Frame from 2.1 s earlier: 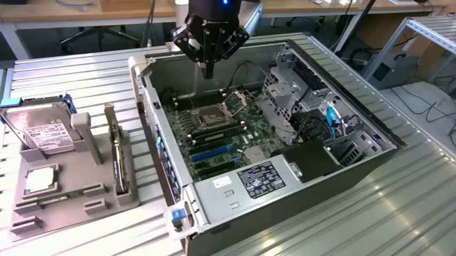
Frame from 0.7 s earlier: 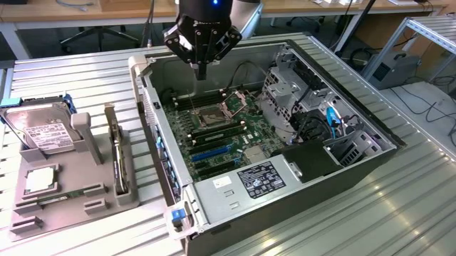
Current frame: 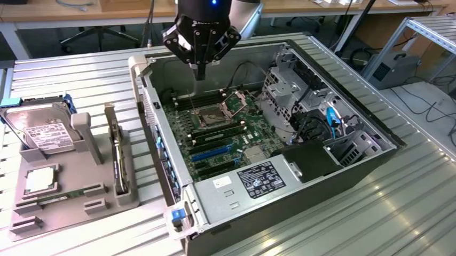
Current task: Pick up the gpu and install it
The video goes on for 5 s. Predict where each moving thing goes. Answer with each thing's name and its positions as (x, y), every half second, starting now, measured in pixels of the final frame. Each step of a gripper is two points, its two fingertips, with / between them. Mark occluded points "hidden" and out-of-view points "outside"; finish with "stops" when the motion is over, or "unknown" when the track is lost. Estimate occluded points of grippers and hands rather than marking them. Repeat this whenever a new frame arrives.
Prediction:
gripper: (200, 77)/(199, 77) (198, 77)/(197, 77) (196, 77)/(196, 77) (194, 78)/(194, 78) (193, 78)/(192, 78) (191, 78)/(191, 78) (190, 78)/(189, 78) (188, 79)/(187, 79) (186, 79)/(186, 79) stops

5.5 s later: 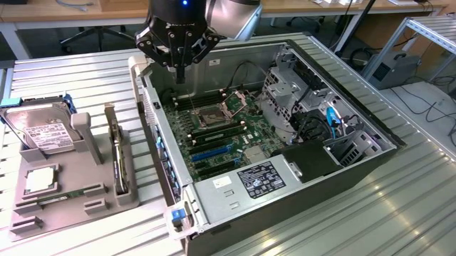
gripper: (179, 80)/(179, 80) (177, 81)/(177, 81) (176, 81)/(175, 81) (174, 81)/(174, 81) (172, 81)/(172, 81) (170, 82)/(170, 82) (168, 82)/(167, 82) (166, 83)/(165, 83) (164, 83)/(164, 83) stops

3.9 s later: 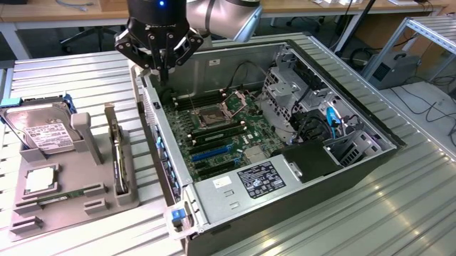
gripper: (164, 83)/(164, 83) (163, 83)/(162, 83) (161, 83)/(161, 83) (160, 84)/(159, 84) (158, 84)/(158, 84) (156, 84)/(156, 84) (146, 86)/(145, 86) (144, 86)/(143, 86) (142, 87)/(142, 87) stops

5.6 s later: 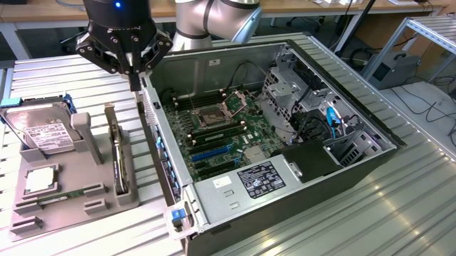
gripper: (137, 87)/(136, 88) (134, 88)/(134, 88) (132, 88)/(131, 88) (130, 89)/(129, 89) (128, 89)/(127, 89) (126, 89)/(126, 89) (124, 90)/(124, 90) (122, 90)/(122, 90) (120, 90)/(120, 90) (118, 91)/(117, 91) (116, 91)/(115, 91)

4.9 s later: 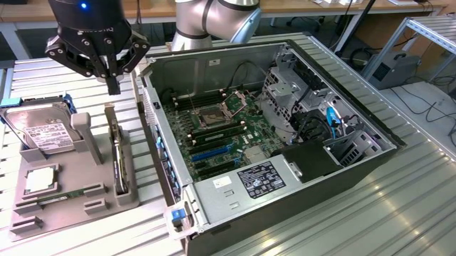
gripper: (116, 91)/(116, 91) (114, 91)/(113, 92) (112, 92)/(111, 92) (110, 92)/(109, 92) (108, 93)/(107, 93) (106, 93)/(105, 93) (103, 93)/(103, 93) (100, 94)/(99, 94) (98, 94)/(98, 94) (96, 95)/(96, 95) (94, 95)/(93, 95)

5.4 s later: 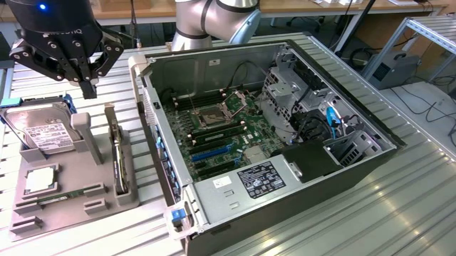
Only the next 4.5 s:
gripper: (92, 95)/(92, 95) (90, 96)/(89, 96) (87, 96)/(87, 96) (85, 96)/(85, 96) (83, 97)/(82, 97) (81, 97)/(80, 97) (80, 97)/(80, 97) (81, 98)/(80, 98) (81, 100)/(80, 100) (81, 102)/(80, 102)

